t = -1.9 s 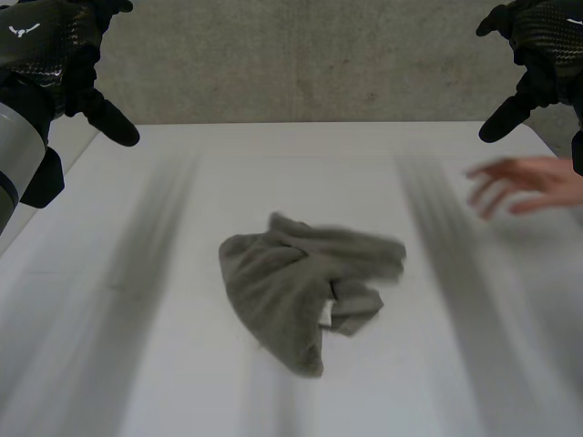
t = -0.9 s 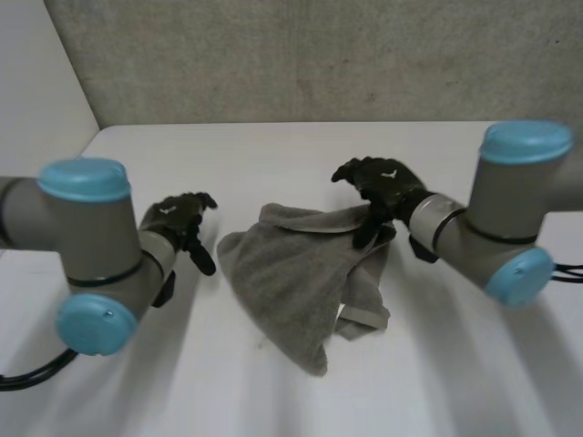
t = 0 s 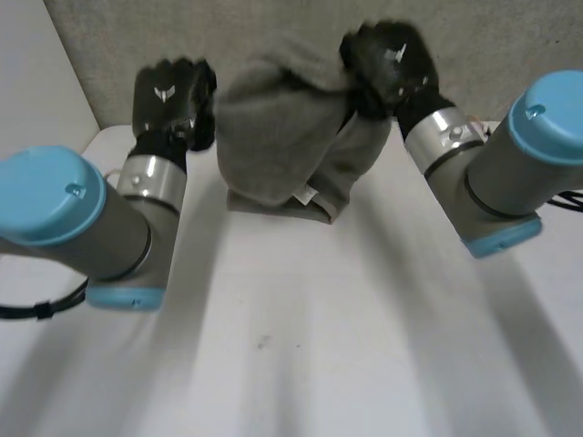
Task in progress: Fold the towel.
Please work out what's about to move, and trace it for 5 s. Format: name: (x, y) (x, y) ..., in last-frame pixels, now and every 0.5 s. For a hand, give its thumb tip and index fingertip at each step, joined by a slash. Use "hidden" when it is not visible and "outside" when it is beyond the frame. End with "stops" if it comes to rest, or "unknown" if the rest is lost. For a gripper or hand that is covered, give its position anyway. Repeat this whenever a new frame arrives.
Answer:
grey towel: (296, 132) (279, 249) (286, 258) (283, 254) (246, 224) (237, 206) (221, 217) (215, 259) (210, 256) (206, 243) (281, 245)
left robot hand: (206, 141)/(211, 96) (219, 269)/(236, 221) (254, 266)/(284, 203) (245, 238)/(261, 199) (204, 169)/(217, 136) (192, 113)/(210, 77) (179, 110)/(198, 73) (164, 169)/(175, 141) (153, 167)/(163, 140) (144, 160)/(155, 133) (169, 187)/(180, 162)
right robot hand: (359, 107)/(351, 77) (336, 277)/(316, 249) (359, 296)/(335, 259) (386, 284)/(356, 220) (377, 286)/(362, 245) (328, 299)/(313, 225) (290, 227)/(281, 199) (384, 192)/(364, 159) (287, 289)/(267, 235) (304, 220)/(298, 188) (340, 198)/(323, 174)

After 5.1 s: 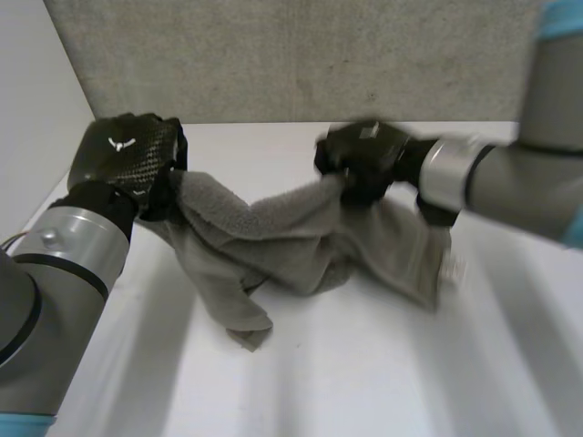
grey towel: (291, 246) (293, 258) (295, 271) (296, 280) (294, 280) (292, 280) (296, 266) (305, 242) (302, 190) (291, 171) (291, 226)
left robot hand: (172, 191)/(183, 166) (175, 208)/(184, 183) (178, 226)/(185, 200) (180, 240)/(186, 213) (181, 241)/(187, 216) (181, 244)/(188, 218) (178, 229)/(183, 203) (171, 203)/(176, 176) (154, 171)/(161, 144) (144, 196)/(155, 169) (153, 274)/(164, 248)
right robot hand: (344, 197)/(325, 173) (379, 248)/(357, 217) (415, 300)/(390, 261) (442, 338)/(417, 295) (440, 318)/(423, 283) (433, 294)/(418, 270) (436, 244)/(423, 225) (450, 179)/(437, 158) (456, 131)/(444, 110) (459, 180)/(447, 160) (474, 269)/(460, 251)

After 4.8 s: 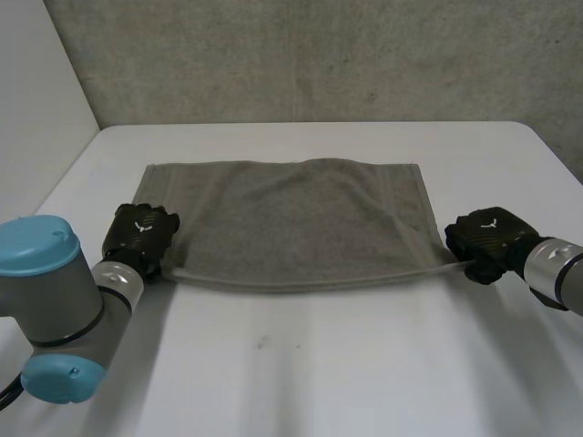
grey towel: (291, 225) (291, 228) (305, 260) (317, 263) (316, 253) (312, 257) (309, 258) (361, 267) (354, 273) (309, 275) (303, 279)
left robot hand: (160, 268)/(171, 241) (142, 283)/(152, 258) (121, 299)/(133, 271) (142, 249)/(152, 225) (161, 227)/(168, 184) (158, 251)/(164, 173) (158, 265)/(163, 173) (159, 267)/(163, 175) (165, 263)/(171, 169) (184, 266)/(193, 173) (215, 284)/(227, 194)
right robot hand: (469, 271)/(455, 253) (480, 267)/(467, 248) (531, 281)/(510, 258) (511, 245)/(491, 220) (485, 238)/(465, 206) (495, 281)/(469, 235) (492, 291)/(475, 258) (544, 265)/(540, 237) (426, 285)/(401, 244) (289, 305)/(248, 259) (338, 271)/(316, 235)

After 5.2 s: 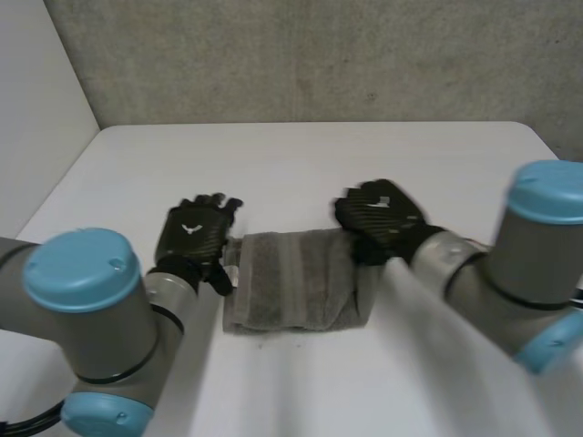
grey towel: (301, 280) (279, 281) (279, 283) (277, 284) (276, 285) (276, 285) hidden hidden hidden hidden hidden
left robot hand: (227, 291)/(240, 203) (206, 276)/(210, 185) (248, 285)/(256, 196) (221, 265)/(227, 169) (188, 223)/(192, 112) (155, 181)/(158, 55) (138, 160)/(139, 25) (132, 153)/(130, 13) (126, 147)/(122, 0) (123, 144)/(116, 0) (120, 142)/(111, 0)
right robot hand: (357, 258)/(343, 226) (279, 311)/(245, 259) (330, 269)/(304, 197) (351, 235)/(328, 160) (401, 197)/(383, 111) (451, 158)/(439, 62) (476, 136)/(469, 33) (484, 125)/(480, 16) (492, 114)/(492, 0) (495, 109)/(498, 0) (498, 106)/(503, 0)

